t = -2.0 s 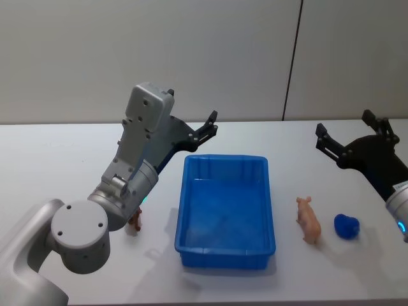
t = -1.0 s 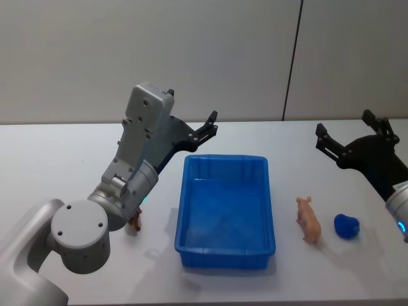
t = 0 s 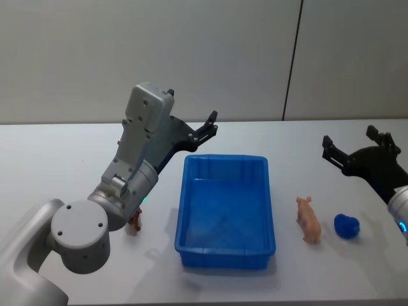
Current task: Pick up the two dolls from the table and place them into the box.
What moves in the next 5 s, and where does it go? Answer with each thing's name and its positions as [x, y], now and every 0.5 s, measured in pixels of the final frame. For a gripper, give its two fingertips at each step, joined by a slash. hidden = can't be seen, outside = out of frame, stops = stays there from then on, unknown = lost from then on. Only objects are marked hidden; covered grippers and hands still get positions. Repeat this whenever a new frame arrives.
blue toy: [347, 226] [347, 226] [347, 226] [347, 226] [346, 226] [349, 225] [345, 213] [334, 191] [301, 173] [255, 167] [226, 194]
right gripper: [326, 136]/[370, 127] [337, 167]/[379, 160] [342, 195]/[382, 188] [345, 219]/[382, 212] [335, 225]/[371, 216] [331, 224]/[365, 221] [330, 212]/[357, 210] [322, 190]/[347, 188] [289, 174]/[315, 171] [241, 170]/[269, 164] [225, 173]/[254, 156]

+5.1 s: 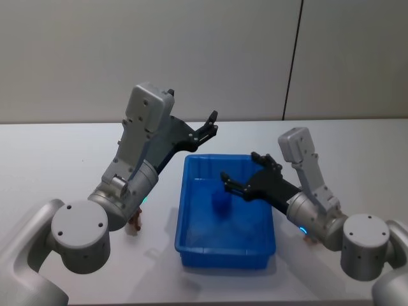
blue toy: [221, 201] [199, 193] stops
pink toy pig: [309, 221] [309, 221] [309, 221] [309, 221] [309, 221] [303, 207] [296, 188] [271, 184] [220, 202] [216, 221] [216, 221]
right gripper: [223, 174]/[253, 154] [251, 180]/[286, 162] [284, 195]/[323, 185] [293, 216]/[331, 208] [289, 225]/[321, 218] [288, 212]/[314, 205] [285, 193]/[306, 187] [269, 178]/[290, 169] [232, 166]/[260, 151] [237, 163]/[273, 148] [266, 164]/[306, 153]

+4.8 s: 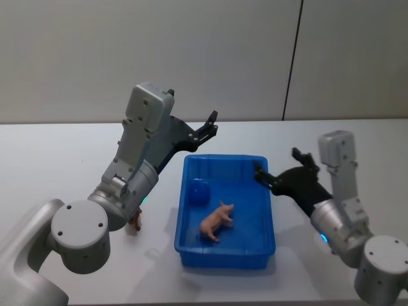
brown toy animal: [133, 212] [133, 212] [133, 212] [133, 212] [133, 212] [133, 212] [133, 211] [132, 210] [132, 209] [136, 199] [144, 168]
left gripper: [171, 91]/[215, 112] [170, 92]/[214, 113] [149, 117]/[194, 130] [131, 149]/[174, 157] [118, 178]/[159, 182] [110, 192]/[150, 194] [110, 196]/[146, 196] [114, 198]/[143, 197] [119, 200]/[141, 198] [127, 191]/[145, 190] [136, 161]/[155, 161]
right gripper: [256, 163]/[295, 150] [282, 166]/[323, 157] [289, 167]/[330, 159] [293, 168]/[334, 160] stops

